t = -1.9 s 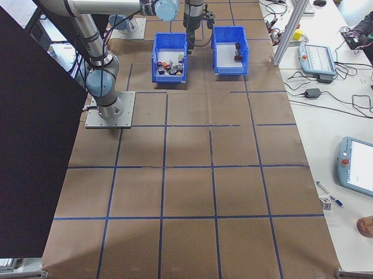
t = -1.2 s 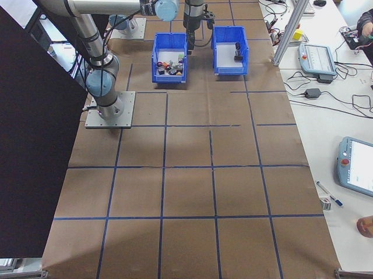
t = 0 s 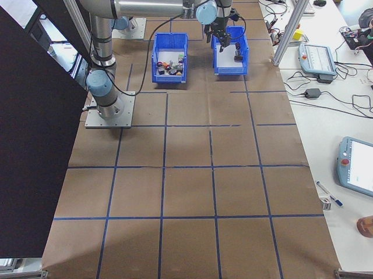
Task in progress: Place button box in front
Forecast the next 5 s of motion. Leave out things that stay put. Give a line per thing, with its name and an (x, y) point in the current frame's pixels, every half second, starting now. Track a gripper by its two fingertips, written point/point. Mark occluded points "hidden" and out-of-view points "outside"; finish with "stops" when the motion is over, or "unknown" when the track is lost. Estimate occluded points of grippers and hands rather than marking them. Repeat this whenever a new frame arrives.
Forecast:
blue bin with coloured buttons: (170, 58) (170, 58) (170, 58) (170, 58) (170, 58) (170, 58) (172, 56) (180, 52) (189, 48) (205, 47) (224, 47)
blue bin with dark cylinders: (230, 51) (230, 51) (230, 51) (230, 51) (231, 50) (231, 50) (234, 52) (246, 60) (258, 68) (252, 79) (240, 91)
left gripper (near arm): (208, 42)/(221, 51) (210, 38)/(224, 44) (211, 34)/(226, 37) (212, 31)/(227, 32) (214, 33)/(224, 34) (215, 36)/(221, 36) (219, 39)/(221, 39) (230, 46)/(232, 47) (241, 53)/(243, 54) (233, 63)/(236, 64) (221, 74)/(224, 74)
right gripper (far arm): outside outside outside (147, 30)/(162, 31) (148, 37)/(162, 37) (149, 44)/(162, 44) (152, 48)/(163, 47) (161, 41)/(168, 41) (170, 35)/(174, 35) (186, 34)/(189, 34) (205, 35)/(208, 35)

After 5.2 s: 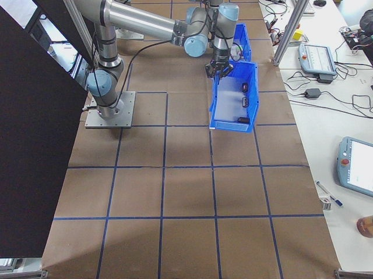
blue bin with coloured buttons: (232, 48) (232, 51) (232, 54) stops
blue bin with dark cylinders: (234, 96) (224, 97) (213, 98) (206, 98) (199, 96) (188, 91) (182, 83) (180, 74) (178, 64) stops
left gripper (near arm): (216, 78)/(219, 79) (205, 80)/(208, 81) (194, 82)/(197, 82) (187, 82)/(190, 83) (181, 79)/(184, 80) (171, 74)/(174, 74) (165, 67)/(168, 68) (162, 60)/(165, 60) (159, 52)/(162, 52) (161, 52)/(164, 52) (160, 52)/(169, 50)
right gripper (far arm): (213, 35)/(216, 35) (214, 39)/(217, 39) (216, 43)/(219, 43) (214, 45)/(222, 44) (209, 35)/(221, 36) (203, 14)/(213, 18) outside outside outside outside outside

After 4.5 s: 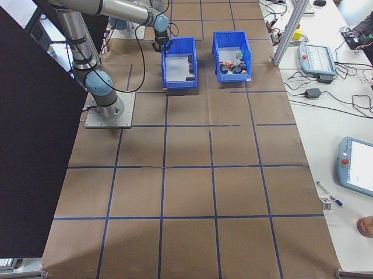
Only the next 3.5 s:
left gripper (near arm): (161, 52)/(164, 52) (160, 51)/(169, 50) (166, 51)/(175, 51) (175, 50)/(182, 53) (185, 50)/(189, 56) (190, 49)/(192, 57) (192, 49)/(193, 56) (194, 49)/(194, 56)

